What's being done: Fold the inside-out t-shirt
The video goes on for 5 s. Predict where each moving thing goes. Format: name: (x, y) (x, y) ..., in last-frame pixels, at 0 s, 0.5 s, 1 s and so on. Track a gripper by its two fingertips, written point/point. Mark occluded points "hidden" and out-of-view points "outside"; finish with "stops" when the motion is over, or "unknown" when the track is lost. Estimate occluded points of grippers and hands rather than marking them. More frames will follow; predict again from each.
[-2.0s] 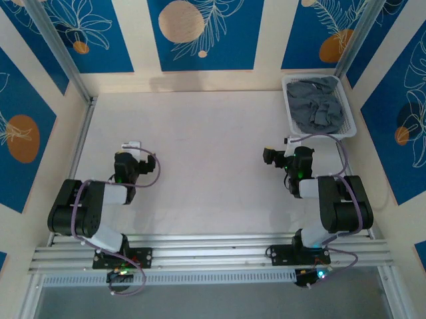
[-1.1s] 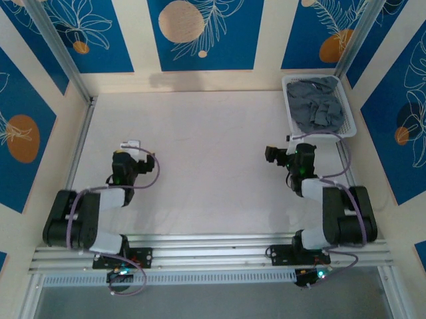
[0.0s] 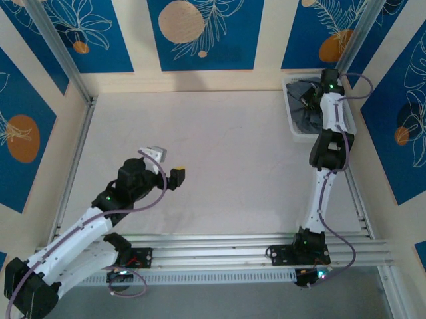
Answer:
dark grey t-shirt: (314, 104) (274, 53) (222, 150) (211, 170) (208, 174) (205, 171) (202, 166) (199, 164) (198, 164) stops
robot's left gripper: (161, 160)/(183, 168) (162, 157)/(183, 166) (151, 160)/(174, 165) (140, 181)/(163, 174) (191, 183)/(208, 185) (211, 220)/(221, 228) (216, 227)/(217, 228) (187, 186)/(193, 188) (185, 179)/(196, 182) (207, 176)/(207, 176) (182, 176)/(182, 176)
robot's right gripper: (304, 103)/(304, 104) (288, 10)/(289, 10) (232, 94)/(241, 98) (231, 144)/(245, 148) (270, 168)/(281, 176) (269, 163)/(269, 163) (264, 156)/(271, 161) (254, 159)/(262, 162) (252, 156)/(262, 160) (253, 158)/(264, 163) (249, 136)/(261, 140)

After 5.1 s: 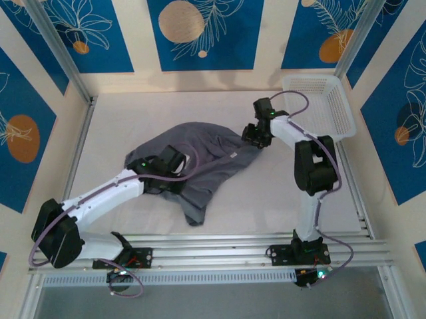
dark grey t-shirt: (195, 162) (197, 153) (207, 119) (211, 135) (214, 118) (202, 118) (217, 142) (206, 155) (200, 162) stops
robot's left gripper: (179, 183)/(179, 183) (168, 147)/(168, 147) (100, 85)/(100, 85) (110, 53)/(110, 53) (114, 56)/(114, 56) (89, 50)/(89, 50) (132, 45)/(133, 45) (141, 63)/(163, 62) (199, 164)/(214, 179) (209, 200)/(220, 222) (219, 210)/(225, 234)
robot's right gripper: (246, 139)/(257, 142) (257, 119)/(258, 119) (327, 72)/(327, 73) (309, 64)/(309, 65) (325, 60)/(325, 61) (372, 62)/(372, 63) (301, 46)/(301, 47) (258, 49)/(277, 67) (258, 153)/(277, 166) (258, 210)/(270, 217) (253, 192)/(253, 193)

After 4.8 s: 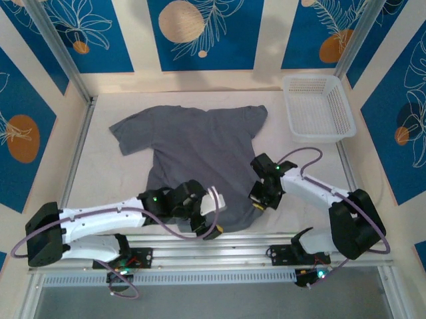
robot's left gripper: (213, 205)/(221, 229) (226, 211)/(234, 233) (229, 212)/(229, 212) (228, 211)/(228, 211) (232, 208)/(232, 208) (231, 207)/(231, 208) (217, 195)/(229, 208) (214, 193)/(214, 193) (218, 184)/(218, 184) (217, 166)/(217, 167) (221, 155)/(221, 155)
robot's right gripper: (258, 205)/(258, 205) (253, 190)/(254, 190) (257, 187)/(258, 187) (254, 185)/(266, 192) (238, 198)/(250, 214) (239, 204)/(239, 204) (237, 195)/(237, 196) (242, 198)/(242, 198) (236, 187)/(246, 191) (213, 194)/(213, 193) (214, 164)/(215, 164)

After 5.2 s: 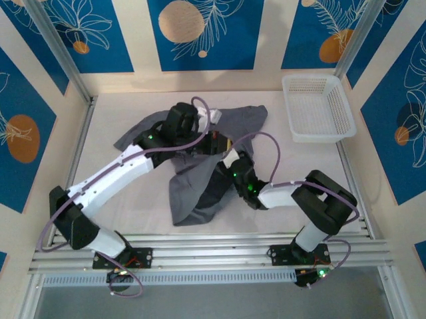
dark grey t-shirt: (198, 154) (205, 159) (214, 156) (221, 154) (225, 146) (227, 143) (226, 147) (224, 151) (223, 163) (224, 172) (233, 160)
robot's left gripper: (230, 146)/(230, 146) (248, 118)/(248, 118) (267, 95)/(267, 95) (286, 107)/(286, 107) (301, 138)/(301, 138) (282, 150)/(282, 150) (276, 154)/(276, 154) (243, 122)/(243, 122) (182, 144)/(183, 144) (167, 155)/(182, 152) (219, 151)/(231, 154)
robot's right gripper: (228, 149)/(229, 149) (219, 156)/(219, 155) (219, 165)/(220, 165) (205, 165)/(206, 165) (205, 147)/(205, 147) (211, 149)/(219, 149) (223, 165)/(239, 160) (225, 171)/(225, 171) (216, 158)/(217, 158) (227, 129)/(228, 129) (220, 121)/(221, 121)

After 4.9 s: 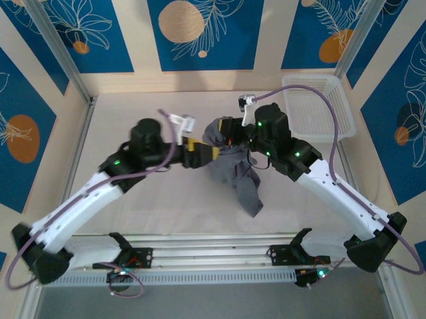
dark grey t-shirt: (234, 161) (229, 158) (226, 178) (223, 180) (220, 181) (216, 170) (212, 168) (211, 169) (210, 170) (209, 172) (207, 173)
robot's left gripper: (206, 146)/(217, 150) (191, 159)/(191, 159) (153, 160)/(164, 158) (174, 161)/(186, 160) (201, 181)/(208, 181) (170, 179)/(178, 178) (203, 156)/(216, 166) (203, 151)/(214, 158) (207, 160)/(207, 160) (213, 140)/(213, 140) (207, 141)/(207, 141)
robot's right gripper: (221, 122)/(222, 122) (245, 117)/(245, 117) (214, 139)/(214, 139) (221, 153)/(236, 155) (222, 153)/(231, 152) (242, 130)/(243, 130) (220, 136)/(220, 137) (220, 138)/(220, 138) (225, 138)/(225, 138) (233, 148)/(241, 150) (210, 161)/(220, 154)

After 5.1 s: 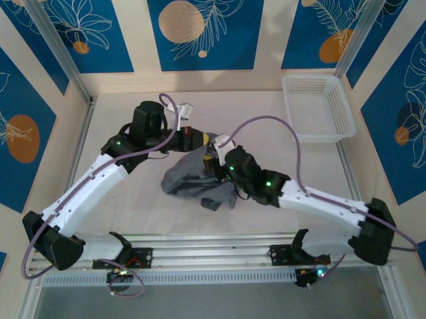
dark grey t-shirt: (206, 173) (204, 171) (205, 165) (208, 139) (213, 113) (216, 143) (212, 183) (211, 181) (214, 183) (219, 186) (219, 186)
robot's left gripper: (207, 138)/(207, 138) (193, 131)/(193, 131) (169, 124)/(169, 124) (161, 95)/(161, 95) (132, 47)/(132, 47) (155, 74)/(155, 74) (183, 130)/(183, 130) (180, 123)/(180, 123) (167, 121)/(169, 121) (165, 160)/(179, 159) (172, 164)/(189, 165)
robot's right gripper: (207, 156)/(218, 150) (215, 143)/(226, 137) (230, 160)/(232, 159) (234, 106)/(234, 106) (268, 43)/(268, 43) (264, 73)/(264, 73) (240, 127)/(249, 131) (180, 166)/(201, 162) (194, 161)/(195, 161) (201, 152)/(201, 152) (199, 154)/(199, 154)

